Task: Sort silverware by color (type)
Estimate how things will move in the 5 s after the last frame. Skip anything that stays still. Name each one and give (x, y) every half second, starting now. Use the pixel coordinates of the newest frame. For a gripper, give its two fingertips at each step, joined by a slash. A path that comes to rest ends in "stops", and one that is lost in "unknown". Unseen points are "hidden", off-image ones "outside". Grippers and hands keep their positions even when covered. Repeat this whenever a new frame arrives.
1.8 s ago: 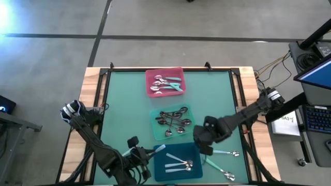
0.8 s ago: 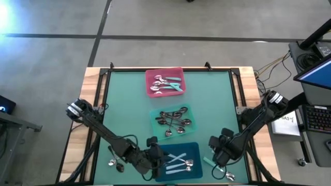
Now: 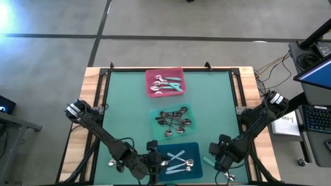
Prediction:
blue-handled spoon: hidden hidden hidden (204, 157) (194, 161) (188, 160) (183, 157) (180, 156) stops
blue-handled spoon: (121, 157) (121, 157) (121, 157) (121, 157) (121, 157) hidden hidden hidden hidden hidden (157, 163)
robot's left gripper: (170, 160)/(171, 165) (170, 160)/(171, 165) (170, 160)/(170, 166) (165, 168)/(165, 173) (157, 170)/(157, 175) (135, 162)/(137, 166) (124, 154)/(126, 158) (122, 152)/(124, 156) (125, 155)/(125, 155) (141, 146)/(141, 147) (161, 158)/(161, 159)
robot's right gripper: (216, 158)/(217, 154) (216, 155)/(217, 151) (217, 154)/(217, 153) (199, 156)/(199, 155) (183, 164)/(183, 162) (184, 169)/(183, 161) (186, 167)/(185, 160) (186, 167)/(185, 160) (186, 167)/(185, 160) (186, 166)/(186, 160) (200, 171)/(200, 165)

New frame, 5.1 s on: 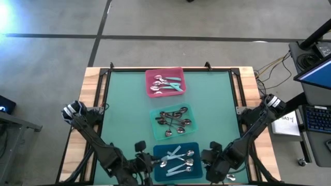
blue-handled spoon: (170, 157) (170, 157) (172, 161) (173, 166) stops
blue-handled spoon: (157, 163) (164, 157) (166, 156) (167, 154) stops
mint-handled spoon: (219, 168) (219, 168) (219, 168) (219, 168) hidden hidden hidden (197, 103) (181, 83) (170, 78) (167, 80)
robot's left gripper: (163, 159)/(163, 160) (169, 155)/(169, 157) (169, 157)/(170, 161) (169, 162)/(169, 168) (167, 164)/(167, 170) (164, 165)/(165, 170) (158, 160)/(158, 165) (155, 157)/(155, 162) (151, 140)/(152, 144) (146, 137)/(148, 141) (132, 156)/(133, 160)
robot's right gripper: (204, 169)/(205, 163) (215, 168)/(217, 163) (216, 172)/(219, 167) (217, 170)/(219, 165) (216, 172)/(218, 167) (218, 165)/(218, 165) (213, 136)/(213, 135) (194, 103)/(194, 102) (179, 79)/(179, 79) (169, 75)/(169, 74) (173, 85)/(175, 81)

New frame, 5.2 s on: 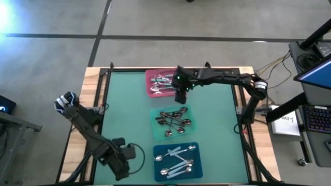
black spoon: hidden hidden hidden hidden hidden (149, 134) (171, 120) (177, 121) (173, 125) stops
robot's left gripper: (127, 159)/(128, 163) (114, 160)/(113, 165) (117, 153)/(116, 157) (120, 154)/(120, 156) (126, 152)/(126, 152) (153, 137)/(153, 137) (174, 119)/(174, 119) (178, 116)/(178, 118) (174, 122)/(174, 125) (169, 130)/(169, 133) (161, 130)/(162, 133)
robot's right gripper: (175, 92)/(176, 87) (181, 118)/(182, 113) (188, 130)/(189, 126) (192, 138)/(193, 134) (201, 139)/(202, 134) (207, 135)/(208, 130) (211, 139)/(212, 134) (210, 140)/(211, 135) (209, 141)/(209, 136) (208, 118)/(210, 115) (214, 95)/(216, 94)

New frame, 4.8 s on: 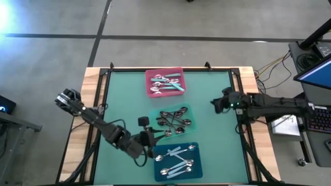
robot's left gripper: (164, 131)/(165, 134) (158, 129)/(160, 132) (158, 130)/(159, 133) (158, 130)/(159, 133) (157, 131)/(159, 134) (157, 131)/(159, 134) (157, 131)/(159, 134) (157, 131)/(159, 134) (160, 130)/(161, 133) (163, 128)/(164, 131) (154, 104)/(155, 106)
robot's right gripper: (211, 102)/(213, 100) (219, 91)/(222, 91) (221, 91)/(224, 92) (221, 92)/(223, 92) (218, 87)/(220, 86) (217, 84)/(219, 82) stops

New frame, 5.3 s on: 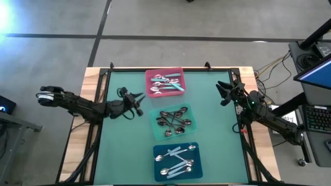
robot's left gripper: (144, 94)/(145, 96) (133, 83)/(135, 85) (130, 81)/(132, 83) (125, 80)/(127, 82) (120, 83)/(123, 84) (114, 78)/(116, 79) stops

